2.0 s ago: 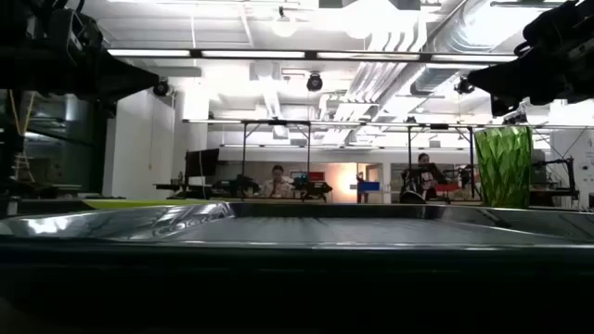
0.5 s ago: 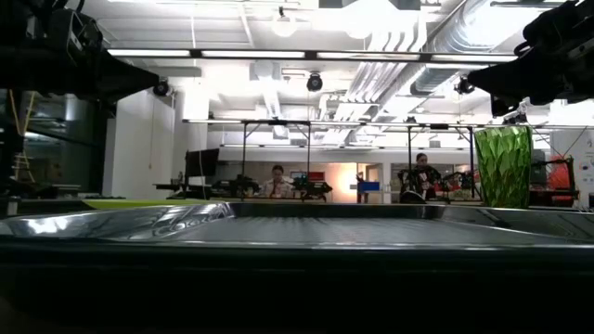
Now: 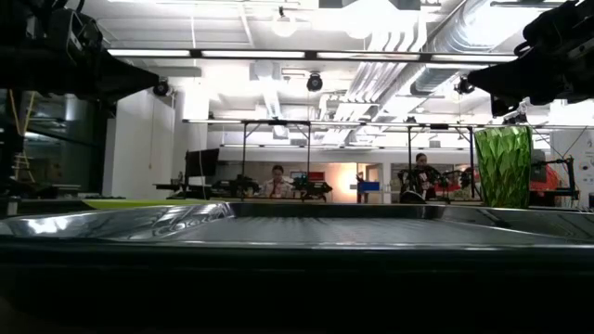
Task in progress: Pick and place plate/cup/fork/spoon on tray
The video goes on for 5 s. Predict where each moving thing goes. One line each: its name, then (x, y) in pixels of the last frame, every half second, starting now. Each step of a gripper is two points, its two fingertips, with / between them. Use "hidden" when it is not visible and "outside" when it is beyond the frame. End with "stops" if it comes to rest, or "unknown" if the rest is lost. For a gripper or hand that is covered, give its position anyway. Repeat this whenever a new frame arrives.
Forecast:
green faceted cup: (504, 171) (504, 171) (504, 171) (504, 171) (504, 171) (504, 171) (504, 171) (504, 171) (507, 170) (489, 166) (460, 160)
robot's right gripper: (469, 81)/(469, 81) (469, 81)/(469, 81) (469, 81)/(469, 81) (469, 80)/(469, 80) outside (458, 71)/(464, 71) (471, 116)/(490, 112) (471, 146)/(488, 142) (479, 160)/(491, 156) (484, 135)/(485, 134) (440, 85)/(440, 86)

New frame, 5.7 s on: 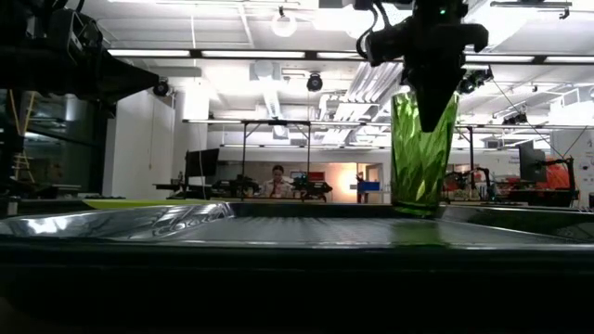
robot's left gripper: (159, 81)/(159, 81) (159, 81)/(159, 81) (159, 81)/(159, 81) (159, 81)/(159, 81) (159, 81)/(159, 81) (159, 81)/(159, 81) (159, 81)/(159, 81) (159, 81)/(159, 81) (158, 52)/(158, 52) (191, 95)/(194, 90) (175, 179)/(182, 180)
robot's right gripper: (429, 131)/(429, 131) (423, 133)/(423, 133) (422, 132)/(422, 133) (419, 130)/(416, 133) (424, 87)/(419, 95) (465, 44)/(464, 56) (503, 116)/(503, 122) (428, 55)/(434, 57) (421, 31)/(430, 33) (418, 34)/(426, 37) (421, 41)/(429, 45)

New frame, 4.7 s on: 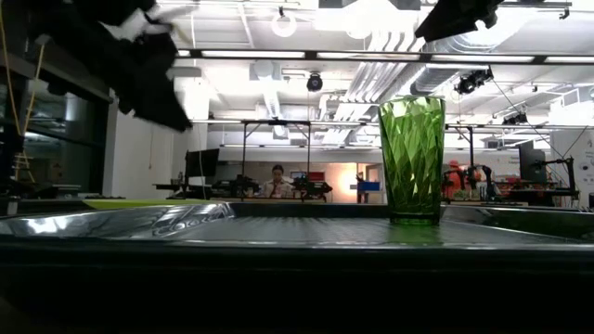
lime green plate: (156, 207) (156, 207) (154, 207) (181, 191) (226, 163) (272, 136) (284, 165) (296, 194) (303, 212) stops
robot's left gripper: (183, 132)/(190, 130) (174, 191)/(182, 195) (165, 207)/(172, 215) (185, 179)/(185, 180) (216, 104)/(216, 104) (236, 79)/(236, 79) (253, 126)/(252, 127) (266, 112)/(258, 114) (242, 48)/(238, 46) (257, 69)/(259, 60) (265, 55)/(268, 44)
robot's right gripper: (417, 35)/(426, 39) (422, 43)/(431, 46) (422, 43)/(431, 46) (422, 43)/(431, 47) (422, 44)/(431, 48) (421, 46)/(430, 50) (417, 52)/(425, 55) (416, 51)/(425, 55) (416, 51)/(425, 55) (448, 89)/(454, 94) (553, 153)/(564, 156)

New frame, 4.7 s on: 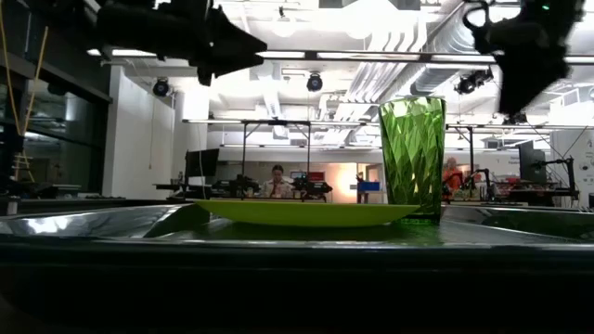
fork with orange handle: hidden hidden hidden hidden hidden hidden hidden (532, 64) (426, 55) (344, 8) (326, 10)
robot's left gripper: (264, 58)/(267, 47) (266, 53)/(268, 42) (266, 53)/(268, 43) (266, 54)/(268, 43) (267, 51)/(269, 37) (267, 50)/(269, 37) (267, 50)/(269, 37) (268, 45)/(269, 31) (267, 11)/outside stops
robot's right gripper: (501, 112)/(510, 116) (546, 135)/(559, 141) (547, 102)/(550, 120) outside outside outside outside (501, 44)/(501, 44) (373, 31)/(373, 31) outside outside

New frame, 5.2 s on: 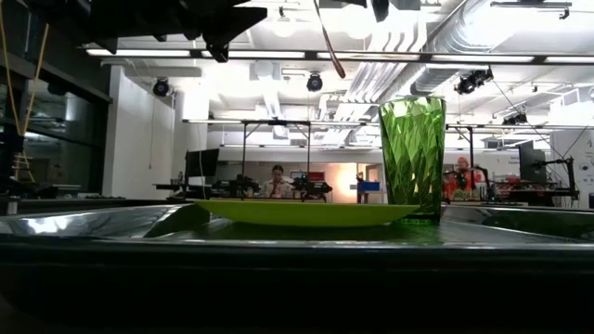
fork with orange handle: (318, 11) (317, 13) (304, 6) (298, 6) (298, 7) (297, 7) (293, 5) (200, 9) (104, 2) (166, 12) (192, 16)
robot's left gripper: (267, 12)/outside (267, 12)/outside (289, 20)/outside (317, 32)/(319, 11) (318, 32)/(319, 30) (318, 31)/(319, 29) (312, 27)/(312, 25) (247, 20)/(246, 16) outside (189, 22)/(185, 14) (194, 18)/(193, 18)
robot's right gripper: outside (316, 2)/(316, 2) outside outside outside outside outside (337, 2)/(341, 15) (318, 3)/(314, 19) outside outside/(309, 11)

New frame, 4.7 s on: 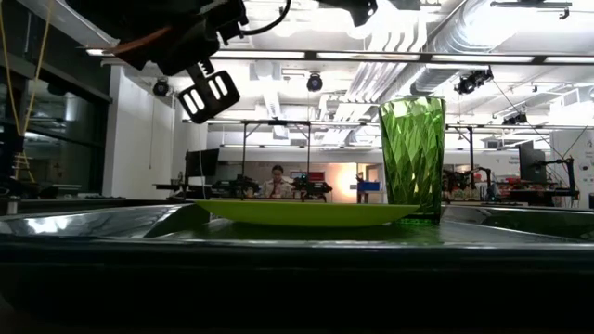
fork with orange handle: (190, 17) (193, 15) (195, 37) (272, 97) (350, 158) (374, 193) (370, 211) (376, 227) stops
robot's left gripper: (193, 19)/(193, 19) (196, 18)/(196, 18) (170, 57)/(170, 56) (193, 47)/(193, 47) (323, 174)/(323, 174) (290, 220)/(290, 220) (297, 220)/(299, 214) (303, 158)/(303, 143) outside outside outside
robot's right gripper: outside (322, 0)/(314, 21) (358, 20)/(346, 43) outside/(383, 9) outside/(395, 11) outside/(397, 17) outside/(396, 18) outside/(396, 18) (465, 16)/(445, 35) (495, 149)/(490, 151) (512, 181)/(512, 182)

